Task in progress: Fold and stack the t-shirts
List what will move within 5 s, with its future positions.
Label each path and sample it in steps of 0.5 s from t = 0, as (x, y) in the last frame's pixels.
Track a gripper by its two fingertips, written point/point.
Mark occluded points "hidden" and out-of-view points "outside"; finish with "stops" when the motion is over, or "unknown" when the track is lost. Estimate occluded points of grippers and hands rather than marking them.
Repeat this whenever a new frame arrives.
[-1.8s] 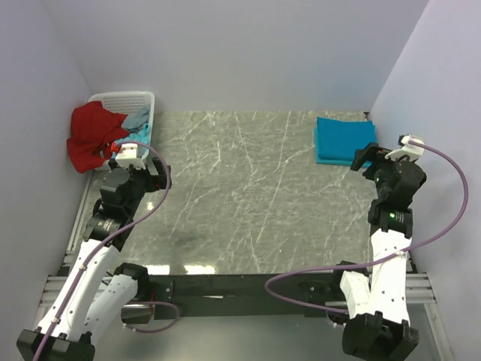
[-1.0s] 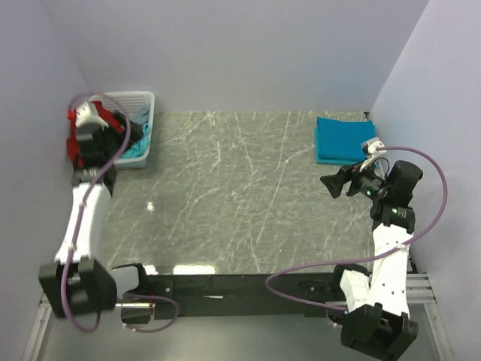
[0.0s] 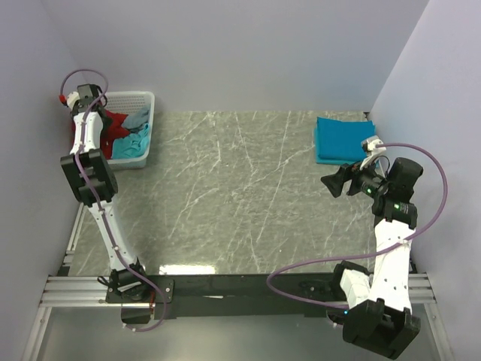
red t-shirt: (96, 135) (99, 109) (101, 87) (120, 84) (177, 67) (197, 115) (216, 166) (219, 187) (219, 187) (223, 187) (233, 179)
robot's left gripper: (101, 134)/(105, 129) (90, 105)/(92, 103) (71, 40)/(72, 38) (104, 36)/(105, 35) (151, 20)/(152, 19) (196, 148)/(212, 141) (200, 169)/(216, 172) (224, 218)/(235, 223) (219, 217)/(228, 220) (222, 215)/(222, 215) (202, 174)/(202, 174)
robot's right gripper: (323, 177)/(341, 169) (322, 177)/(340, 169) (322, 177)/(340, 170) (322, 177)/(340, 170) (322, 177)/(340, 170) (321, 178)/(339, 171) (287, 202)/(297, 186) (273, 192)/(280, 181) (240, 198)/(248, 189) (242, 195)/(242, 195) (278, 135)/(278, 135)

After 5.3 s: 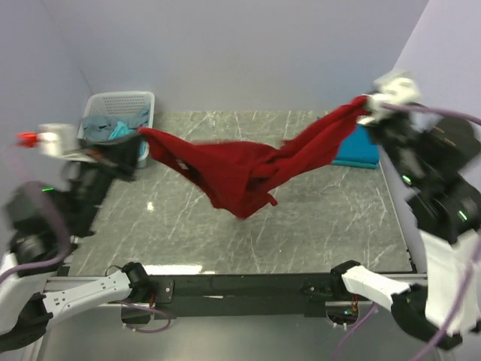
red t-shirt: (248, 163) (252, 201) (250, 183) (247, 168) (247, 168) (247, 168) (247, 168) (248, 165) (245, 159) (239, 168) (257, 180)
robot's left gripper: (147, 130)/(147, 130) (137, 125)/(137, 125) (173, 115)/(173, 115) (175, 149)/(192, 144) (227, 191)/(240, 205) (228, 219)/(236, 233) (230, 224)/(230, 224) (227, 207)/(227, 207) (204, 173)/(204, 173) (87, 102)/(87, 102) (170, 82)/(170, 82)
robot's right gripper: (362, 96)/(362, 96) (397, 103)/(397, 103) (345, 120)/(345, 120) (309, 162)/(327, 152) (290, 189)/(299, 176) (297, 196)/(306, 186) (303, 196)/(313, 187) (312, 191)/(317, 188) (320, 158)/(320, 158) (375, 108)/(375, 108) (335, 88)/(335, 88)

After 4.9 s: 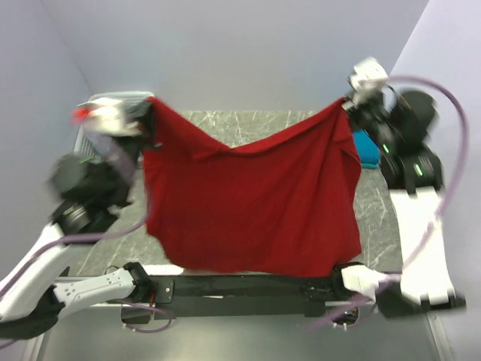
red t-shirt: (253, 200) (255, 168) (242, 186) (242, 200) (243, 201) (243, 202) (243, 206) (243, 208) (242, 209) (241, 211) (240, 212)
robot's left gripper: (153, 97)/(153, 97) (119, 37)/(119, 37) (185, 199)/(186, 202) (174, 196)/(185, 220) (227, 204)/(237, 207) (227, 205)/(231, 205) (215, 238)/(219, 238) (210, 264)/(214, 264) (221, 214)/(234, 215) (219, 217)/(226, 217) (204, 240)/(210, 239)
robot's right gripper: (344, 98)/(344, 98) (367, 71)/(367, 71) (342, 184)/(342, 184) (323, 205)/(337, 184) (300, 196)/(302, 194) (302, 196)/(302, 195) (304, 223)/(304, 222) (307, 217)/(310, 213) (300, 177)/(304, 175) (300, 192)/(301, 191) (292, 208)/(293, 207)

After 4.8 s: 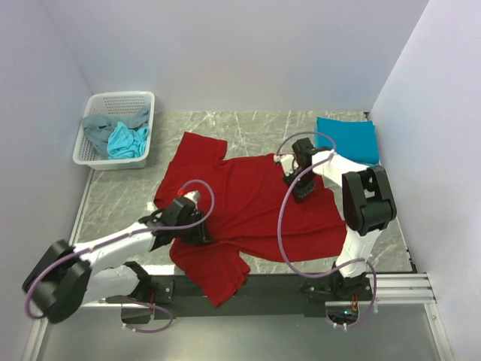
red t-shirt: (240, 212) (240, 213) (240, 213) (240, 213) (240, 213) (239, 212) (235, 209) (234, 207) (234, 207) (234, 206) (239, 186)
robot's left gripper: (205, 240)/(211, 239) (200, 201)/(216, 199) (184, 145)/(192, 142) (180, 137)/(187, 136) (182, 135)/(189, 135) (191, 136)/(191, 136) (164, 135)/(164, 135) (165, 134)/(165, 134) (166, 133)/(166, 133) (167, 133)/(167, 133) (159, 93)/(159, 93)
robot's right gripper: (296, 203)/(297, 202) (290, 189)/(292, 188) (299, 171)/(303, 169) (296, 172)/(299, 170) (295, 172)/(298, 171) (296, 173)/(300, 171) (299, 166)/(303, 165) (300, 143)/(305, 142) (300, 147)/(305, 146) (301, 146)/(301, 146) (310, 106)/(310, 106)

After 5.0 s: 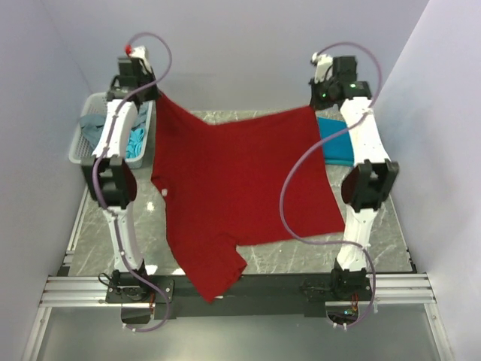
red t-shirt: (239, 186) (235, 118) (244, 146) (242, 194) (239, 195) (238, 189) (238, 188) (238, 189) (238, 193) (238, 195) (239, 196)
robot's left gripper: (159, 93)/(159, 93) (98, 38)/(98, 38) (1, 36)/(1, 36) (107, 64)/(107, 64) (162, 116)/(162, 116) (164, 92)/(164, 92) (168, 116)/(168, 116) (162, 114)/(162, 114) (161, 126)/(161, 126) (163, 137)/(163, 137) (169, 142)/(169, 142)
robot's right gripper: (310, 106)/(310, 106) (378, 59)/(378, 59) outside (367, 77)/(367, 77) (304, 119)/(304, 119) (303, 116)/(303, 116) (307, 122)/(307, 122) (314, 125)/(314, 125) (314, 129)/(314, 129) stops

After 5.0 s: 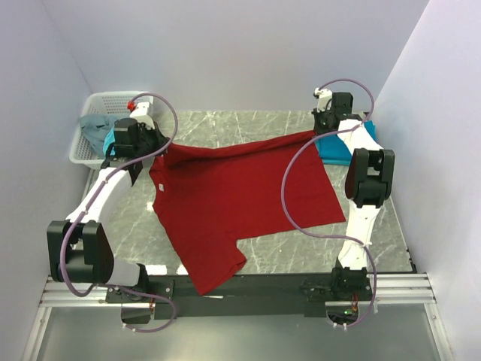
robot's left gripper: (169, 141)/(169, 141) (168, 145)/(168, 145) (170, 150)/(170, 150) (174, 159)/(174, 159) (184, 171)/(184, 171) (188, 195)/(197, 195) (193, 170)/(204, 169) (192, 173)/(201, 173) (198, 171)/(198, 171) (214, 181)/(214, 181) (223, 184)/(231, 187)
robot's right gripper: (315, 131)/(315, 131) (314, 137)/(314, 137) (317, 138)/(321, 137) (318, 138)/(323, 137) (316, 139)/(320, 138) (315, 142)/(319, 140) (313, 141)/(317, 139) (309, 148)/(312, 146) stops

